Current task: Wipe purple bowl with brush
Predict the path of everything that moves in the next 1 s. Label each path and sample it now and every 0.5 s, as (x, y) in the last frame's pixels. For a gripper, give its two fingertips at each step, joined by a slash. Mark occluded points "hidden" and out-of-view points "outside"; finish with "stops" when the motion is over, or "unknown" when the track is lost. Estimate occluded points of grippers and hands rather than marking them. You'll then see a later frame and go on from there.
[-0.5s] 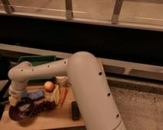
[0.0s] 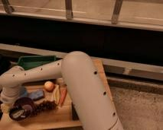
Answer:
black brush with white label: (18, 113) (25, 110) (20, 110)
robot's right gripper: (8, 110)/(9, 109) (18, 105)/(18, 104) (12, 105)/(12, 104)

